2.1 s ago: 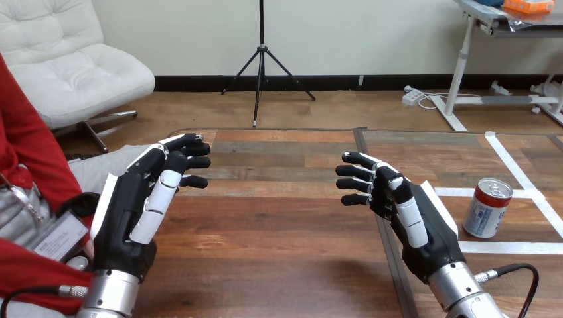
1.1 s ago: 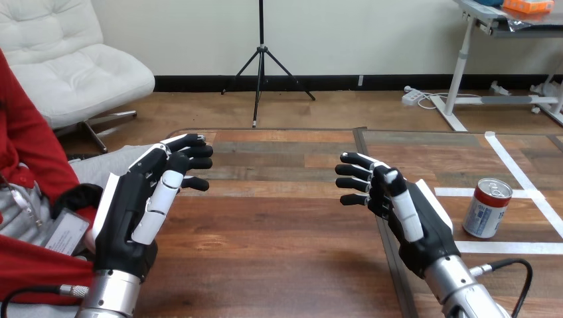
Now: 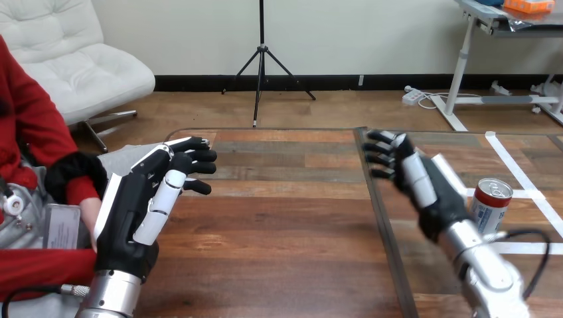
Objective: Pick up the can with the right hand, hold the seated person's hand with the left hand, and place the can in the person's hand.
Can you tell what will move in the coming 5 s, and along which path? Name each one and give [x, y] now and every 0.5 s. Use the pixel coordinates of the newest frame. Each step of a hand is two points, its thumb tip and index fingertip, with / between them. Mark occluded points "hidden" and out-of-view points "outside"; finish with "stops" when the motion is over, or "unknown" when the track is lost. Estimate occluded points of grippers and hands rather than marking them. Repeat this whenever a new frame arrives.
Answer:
left robot hand: [183, 159]/[206, 142] [183, 159]/[207, 144] [185, 159]/[208, 146] [186, 159]/[210, 148] [187, 159]/[211, 150] [188, 159]/[212, 151] [190, 160]/[214, 154] [192, 161]/[216, 156] stops
right robot hand: [400, 140]/[369, 134] [416, 117]/[405, 116] [441, 95]/[436, 97] [460, 82]/[464, 80] [473, 83]/[487, 80] [477, 97]/[493, 91] [471, 125]/[502, 116] [465, 153]/[512, 140] [460, 179]/[518, 163] [458, 191]/[514, 176] [455, 194]/[508, 178]
human hand on the left: outside [102, 252]/[106, 265] [101, 246]/[106, 259] [93, 235]/[98, 245] [72, 206]/[83, 211] [59, 170]/[72, 170] [58, 161]/[73, 159] [56, 151]/[73, 148] [56, 144]/[76, 139] [71, 150]/[90, 146] [107, 171]/[125, 177]
human hand on the right: [94, 245]/[106, 251] [91, 245]/[104, 251] [90, 242]/[101, 249] [81, 239]/[93, 247] [92, 236]/[102, 244] [99, 232]/[110, 241] [99, 235]/[110, 243] [99, 239]/[110, 245] [98, 244]/[110, 248] [96, 255]/[108, 261] [92, 272]/[105, 278]

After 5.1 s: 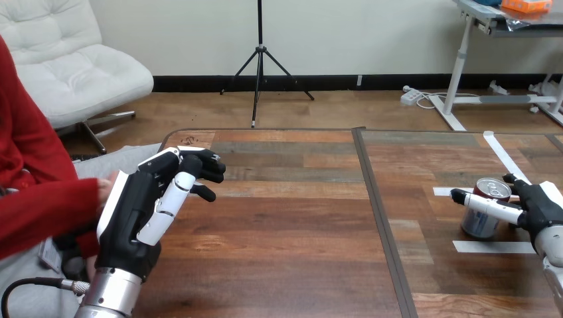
silver and red drink can: [486, 208] [486, 208] [486, 208] [486, 208] [485, 209] [481, 211] [477, 214] [472, 215] [465, 215] [456, 212] [447, 204]
left robot hand: [194, 161]/[217, 157] [194, 160]/[217, 157] [194, 159]/[217, 157] [193, 158]/[217, 156] [192, 157]/[217, 156] [191, 156]/[217, 156] [191, 156]/[217, 156] [190, 156]/[217, 156] [192, 156]/[217, 154] [198, 159]/[215, 149] [210, 164]/[212, 140]
right robot hand: [455, 194]/[507, 178] [456, 198]/[505, 180] [456, 202]/[504, 181] [454, 210]/[504, 183] [453, 216]/[504, 186] [451, 217]/[500, 187] [448, 217]/[497, 188] [445, 217]/[492, 189] [440, 217]/[484, 187] [431, 214]/[473, 182] [422, 207]/[461, 174]
human hand on the left: [114, 176]/[132, 183] [151, 200]/[163, 210] [189, 216]/[196, 228] [210, 214]/[214, 226] [210, 215]/[212, 225] [209, 213]/[212, 224] [208, 212]/[211, 223] [207, 212]/[211, 223] [208, 213]/[213, 224] [216, 214]/[220, 222] [225, 214]/[229, 222]

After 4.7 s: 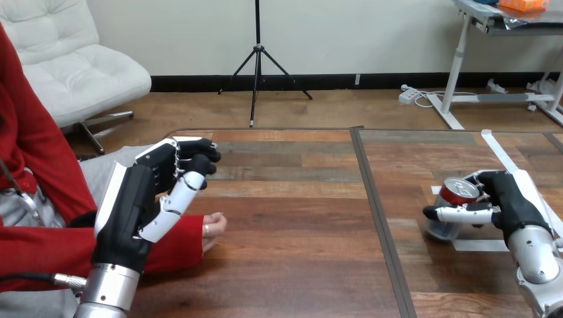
silver and red drink can: [452, 209] [444, 201] [436, 180] [431, 170] [428, 165] stops
left robot hand: [203, 161]/[214, 146] [214, 166]/[210, 136] [235, 184]/[214, 133] [247, 221]/[220, 141] [239, 244]/[219, 158] [231, 252]/[217, 168] [215, 252]/[200, 174] [198, 253]/[182, 179] [194, 255]/[172, 185] [194, 256]/[174, 187] [188, 263]/[173, 195]
right robot hand: [427, 212]/[467, 179] [420, 205]/[457, 170] [412, 187]/[444, 149] [406, 177]/[437, 138] [403, 174]/[434, 134] stops
human hand on the left: [220, 215]/[225, 221] [229, 213]/[231, 223] [217, 214]/[222, 226] [220, 209]/[222, 224] [215, 207]/[218, 224] [217, 209]/[218, 224] [218, 210]/[218, 223] [219, 210]/[219, 223] [221, 209]/[222, 223] [230, 214]/[226, 226] [231, 208]/[227, 219]

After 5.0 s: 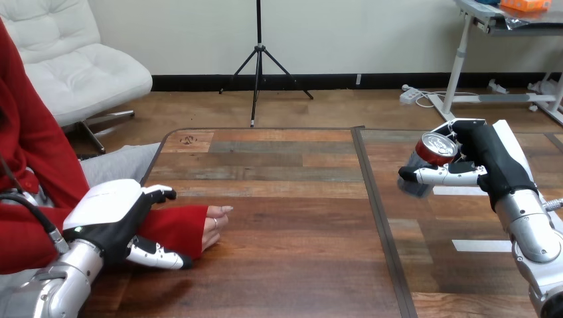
left robot hand: [188, 263]/[173, 195] [184, 273]/[172, 205] [180, 271]/[171, 203] [172, 269]/[166, 195] [161, 265]/[160, 187] [161, 266]/[160, 191] [162, 268]/[162, 200] [162, 268]/[163, 202] [163, 268]/[165, 200] [164, 267]/[168, 196] [167, 264]/[172, 196]
human hand on the left: [231, 208]/[227, 219] [236, 211]/[230, 221] [237, 212]/[231, 222] [215, 209]/[243, 221] [218, 213]/[246, 231] [219, 213]/[248, 233] [220, 213]/[248, 233] stops

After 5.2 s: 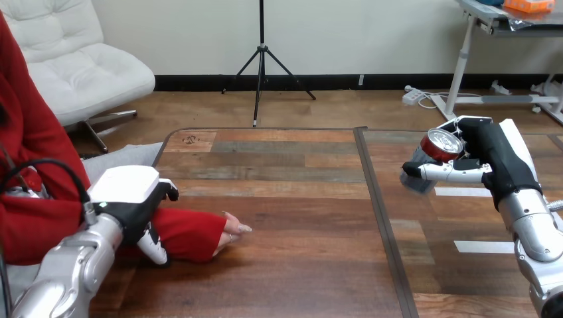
left robot hand: [168, 263]/[174, 196] [172, 259]/[177, 201] [174, 255]/[176, 201] [177, 253]/[176, 200] [179, 252]/[175, 199] [179, 252]/[174, 200] [179, 251]/[172, 201] [177, 250]/[169, 200] stops
human hand on the left: [224, 212]/[252, 229] [227, 208]/[254, 227] [230, 207]/[256, 225] [232, 206]/[258, 223] [233, 206]/[259, 221] [233, 205]/[256, 214] [230, 202]/[252, 208] [229, 201]/[249, 206] [229, 202]/[249, 207] stops

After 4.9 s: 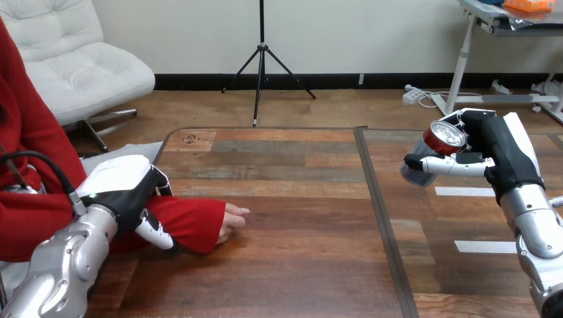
left robot hand: [174, 248]/[168, 196] [171, 250]/[165, 199] [171, 254]/[167, 201] [172, 254]/[169, 199] [177, 251]/[172, 196] [180, 247]/[172, 194] [178, 248]/[170, 195] [176, 246]/[167, 194] [175, 237]/[165, 187] [173, 228]/[164, 179] [174, 219]/[161, 170]
human hand on the left: [229, 204]/[249, 211] [226, 206]/[247, 213] [228, 208]/[249, 216] [229, 206]/[249, 214] [229, 206]/[247, 214] [227, 203]/[244, 210] [225, 201]/[243, 207] [225, 196]/[242, 201] [226, 187]/[241, 190] [227, 177]/[239, 179] [225, 166]/[240, 168]

